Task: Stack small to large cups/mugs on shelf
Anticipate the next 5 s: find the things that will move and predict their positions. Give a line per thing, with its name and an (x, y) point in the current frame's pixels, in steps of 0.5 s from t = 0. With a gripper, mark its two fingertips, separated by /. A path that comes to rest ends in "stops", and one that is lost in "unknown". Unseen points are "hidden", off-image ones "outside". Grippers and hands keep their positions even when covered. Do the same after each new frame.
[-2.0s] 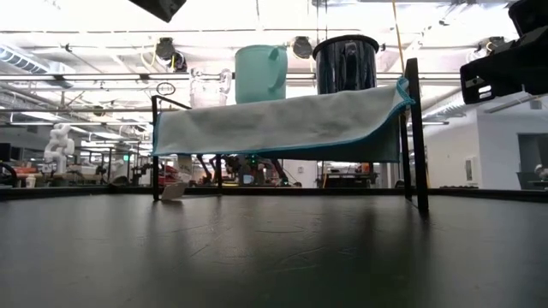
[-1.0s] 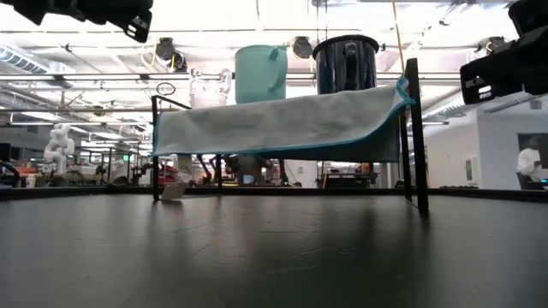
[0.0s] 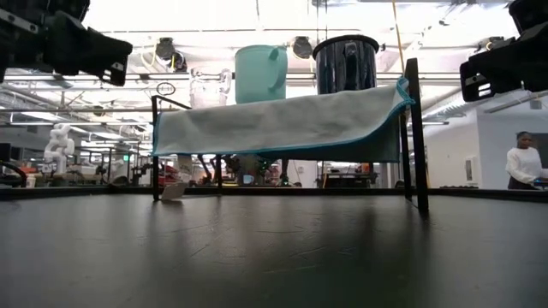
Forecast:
left gripper: (131, 44)/(133, 49) (127, 61)/(128, 67) (131, 66)/(132, 71) (137, 74)/(137, 78) (141, 84)/(141, 89) (141, 91)/(141, 95) (134, 92)/(135, 97) (142, 51)/(143, 56) (148, 75)/(149, 79) (134, 87)/(135, 92) (129, 92)/(130, 97)
right gripper: (462, 64)/(460, 68) (462, 63)/(460, 68) (451, 54)/(450, 59) (440, 50)/(439, 55) (434, 52)/(433, 58) (433, 55)/(433, 60) (439, 56)/(439, 62) (438, 42)/(437, 47) (426, 50)/(425, 56) (434, 57)/(433, 62) (438, 60)/(437, 65)

